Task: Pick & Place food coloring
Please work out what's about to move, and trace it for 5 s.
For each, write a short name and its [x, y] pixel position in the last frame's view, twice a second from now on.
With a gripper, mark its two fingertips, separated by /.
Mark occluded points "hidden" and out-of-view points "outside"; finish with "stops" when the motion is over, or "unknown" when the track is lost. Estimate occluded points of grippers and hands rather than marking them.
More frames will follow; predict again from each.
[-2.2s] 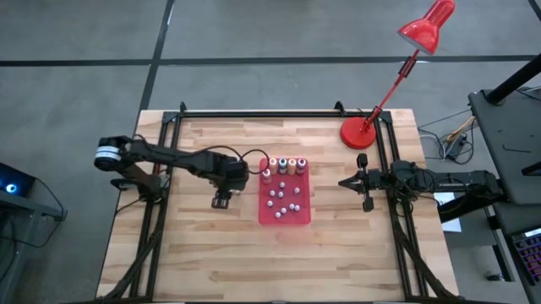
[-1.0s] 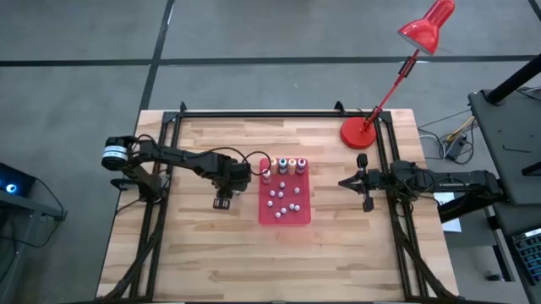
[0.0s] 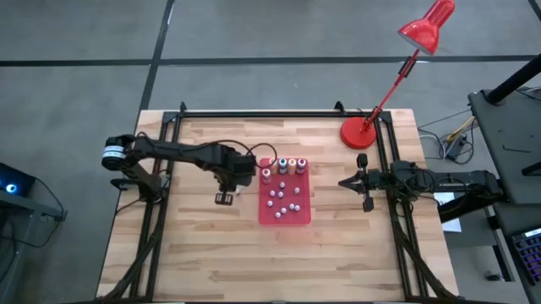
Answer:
robot's left gripper: [236, 185]/[236, 187] [257, 186]/[256, 188] [269, 192]/[268, 193] [271, 193]/[269, 195] [272, 192]/[270, 193] stops

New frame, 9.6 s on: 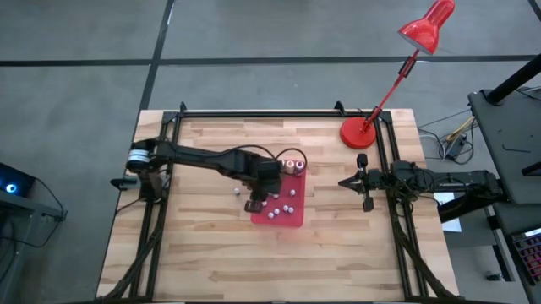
robot's left gripper: [270, 189]/[269, 195] [259, 189]/[259, 195] [250, 191]/[248, 197] [247, 187]/[246, 193] [242, 188]/[241, 194] [241, 187]/[240, 192] [242, 188]/[242, 194] stops

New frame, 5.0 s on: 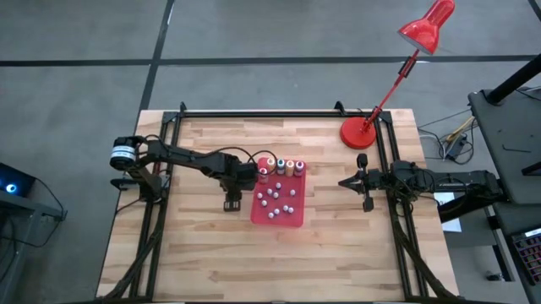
robot's left gripper: [242, 192]/[242, 197] [240, 192]/[239, 197] [240, 191]/[240, 197] [240, 193]/[240, 195] [244, 191]/[244, 193] [259, 191]/[259, 192] [264, 201]/[264, 203] [263, 206]/[262, 208] [263, 209]/[262, 211] stops

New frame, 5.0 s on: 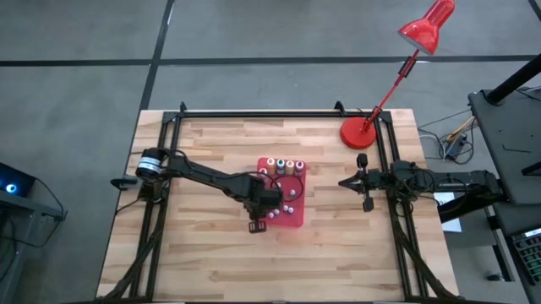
robot's left gripper: [265, 212]/[265, 214] [265, 213]/[265, 215] [265, 212]/[264, 217] [270, 210]/[269, 216] [274, 209]/[273, 214] [272, 207]/[272, 208] [264, 202]/[264, 202] [248, 198]/[248, 198] [243, 185]/[243, 185] [239, 182]/[239, 182] [237, 181]/[237, 181]

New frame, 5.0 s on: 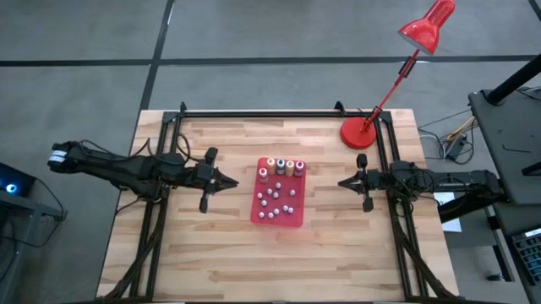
robot's left gripper: [237, 181]/[237, 181] [214, 180]/[214, 180] [209, 183]/[209, 183] [212, 187]/[212, 187] [213, 182]/[213, 182] stops

